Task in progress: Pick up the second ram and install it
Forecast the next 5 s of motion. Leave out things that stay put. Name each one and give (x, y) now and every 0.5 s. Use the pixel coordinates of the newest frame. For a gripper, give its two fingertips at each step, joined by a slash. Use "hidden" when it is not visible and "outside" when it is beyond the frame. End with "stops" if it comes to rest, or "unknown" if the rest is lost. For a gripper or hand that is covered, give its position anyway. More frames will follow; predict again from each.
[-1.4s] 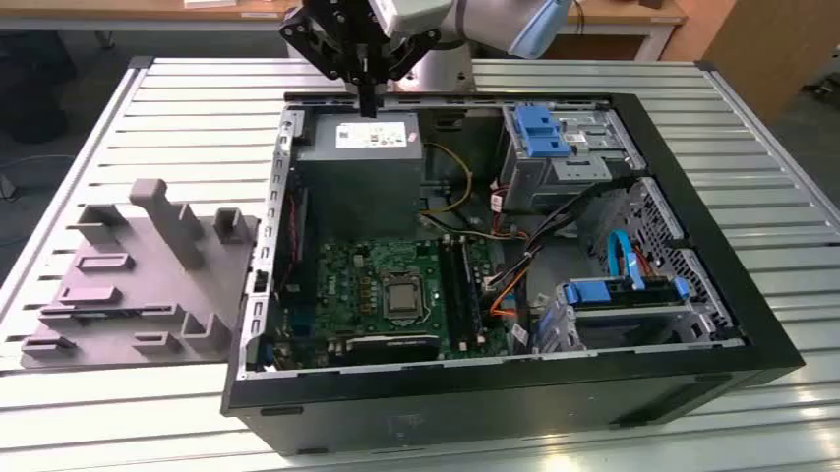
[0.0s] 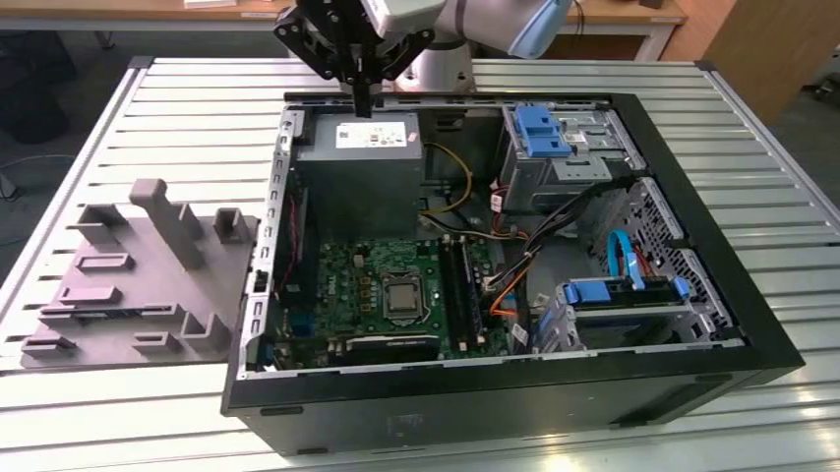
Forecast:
gripper: (366, 117)/(365, 117) (360, 117)/(359, 117) (352, 118)/(351, 117) (341, 118)/(341, 118) (331, 118)/(330, 118) (323, 119)/(322, 119) (315, 119)/(315, 119) (308, 119)/(308, 119) (300, 119)/(299, 119) (291, 120)/(291, 120) (281, 120)/(280, 120)

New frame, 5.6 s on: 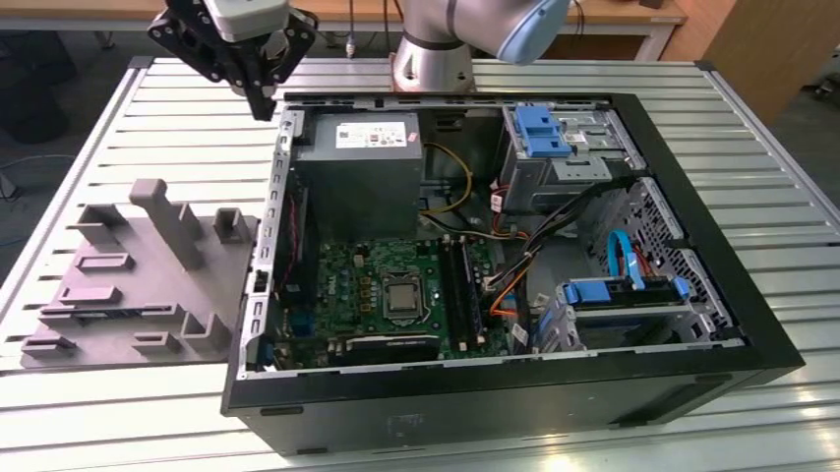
gripper: (268, 121)/(267, 121) (257, 121)/(256, 121) (246, 122)/(245, 122) (236, 122)/(235, 122) (227, 122)/(227, 122) (220, 123)/(219, 123) (211, 123)/(210, 123) (201, 124)/(201, 124) (194, 126)/(193, 126) (183, 128)/(183, 128) (174, 131)/(173, 131)

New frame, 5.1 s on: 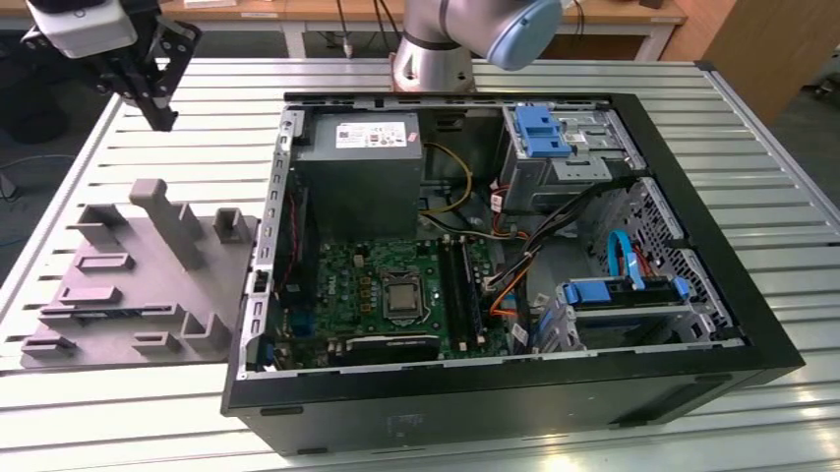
gripper: (172, 131)/(171, 131) (159, 134)/(158, 134) (148, 137)/(147, 136) (142, 140)/(142, 140) (137, 144)/(136, 144) (127, 150)/(126, 150) (118, 155)/(117, 155) (111, 163)/(110, 163) (105, 171)/(105, 171) (100, 180)/(100, 180) (97, 188)/(97, 188)

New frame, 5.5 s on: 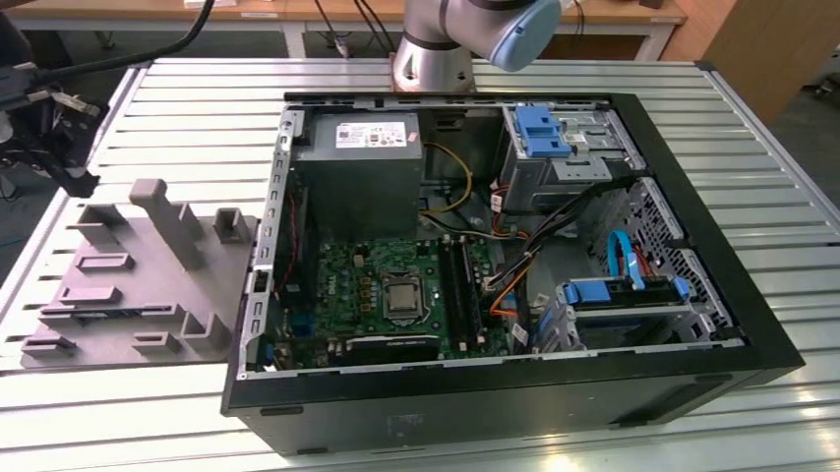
gripper: (93, 196)/(93, 196) (90, 206)/(89, 206) (88, 216)/(87, 216) (86, 226)/(86, 226) (85, 234)/(84, 234) (84, 239)/(84, 239) (85, 243)/(84, 243) (85, 246)/(84, 246) (85, 246)/(84, 246) stops

